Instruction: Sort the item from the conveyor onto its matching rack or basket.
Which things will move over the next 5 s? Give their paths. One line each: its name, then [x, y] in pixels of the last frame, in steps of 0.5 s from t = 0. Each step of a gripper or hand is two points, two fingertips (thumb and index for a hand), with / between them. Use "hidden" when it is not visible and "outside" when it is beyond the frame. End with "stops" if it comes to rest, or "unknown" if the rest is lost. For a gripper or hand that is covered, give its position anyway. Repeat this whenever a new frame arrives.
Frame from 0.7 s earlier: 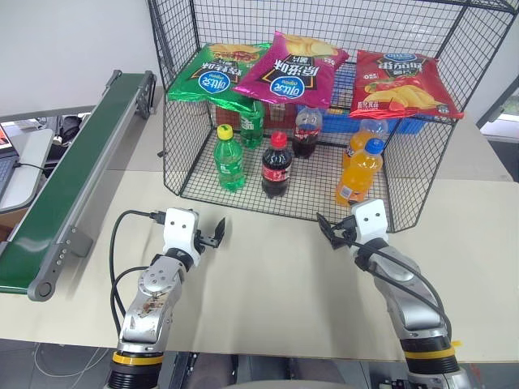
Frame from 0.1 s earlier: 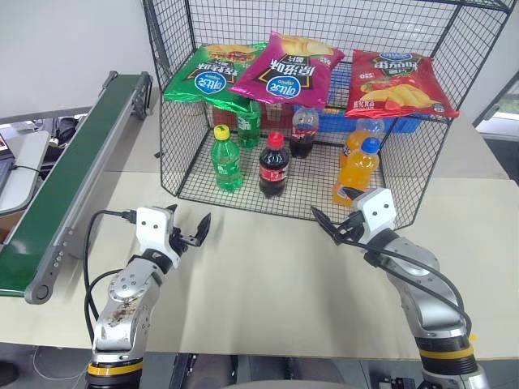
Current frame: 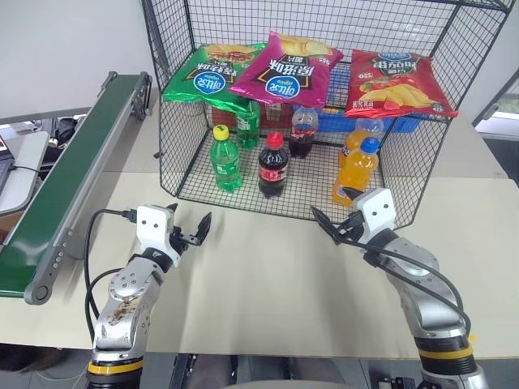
orange soda bottle with blue cap: [356, 173] [356, 173] [363, 158] [251, 94] [82, 45] [96, 73] [77, 94] [58, 121] [37, 154] [18, 192] [10, 216]
left gripper: [178, 203]/[212, 211] [178, 199]/[212, 209] [178, 197]/[212, 208] [174, 202]/[208, 212] [155, 211]/[190, 220] [98, 208]/[143, 211] [2, 194]/[59, 189] [1, 182]/[26, 180] [0, 172]/[7, 173] [0, 168]/[9, 171] [0, 175]/[8, 180]
right gripper: [311, 206]/[341, 187] [311, 205]/[341, 187] [310, 204]/[341, 186] [308, 208]/[338, 189] [298, 213]/[325, 191] [279, 207]/[301, 180] [251, 181]/[264, 145] [244, 182]/[254, 141] [239, 181]/[247, 137] [237, 177]/[248, 133] [237, 174]/[249, 131]
human hand: outside outside [379, 135]/[391, 133] [252, 72]/[265, 70] [64, 22]/[74, 18] [89, 40]/[100, 37] outside outside outside outside outside

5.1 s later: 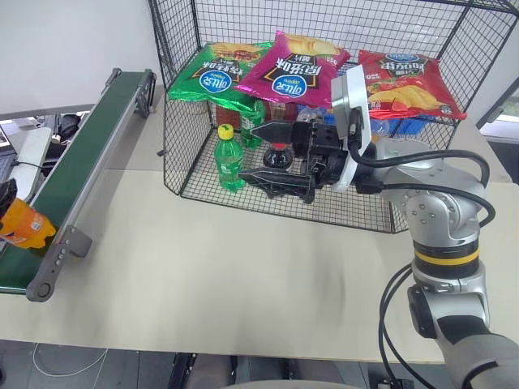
orange soda bottle with blue cap: [15, 217] [90, 193] [166, 169] [228, 150] [230, 150] [233, 158] [286, 179] [320, 174] [343, 165] [351, 163] [352, 164]
left gripper: [0, 174]/[15, 178] [92, 154]/[105, 166] [185, 133]/[195, 154] [260, 117]/[269, 144] [262, 119]/[271, 145] [241, 117]/[253, 153] [230, 160]/[242, 196] [239, 171]/[257, 209] [246, 172]/[266, 212] stops
right gripper: [238, 174]/[249, 131] [232, 182]/[243, 142] [226, 190]/[238, 152] [219, 195]/[231, 160] [217, 191]/[227, 162] [221, 198]/[234, 171] [269, 211]/[287, 182] [303, 194]/[326, 181] [326, 177]/[352, 174] [330, 177]/[358, 175] [328, 182]/[357, 178]

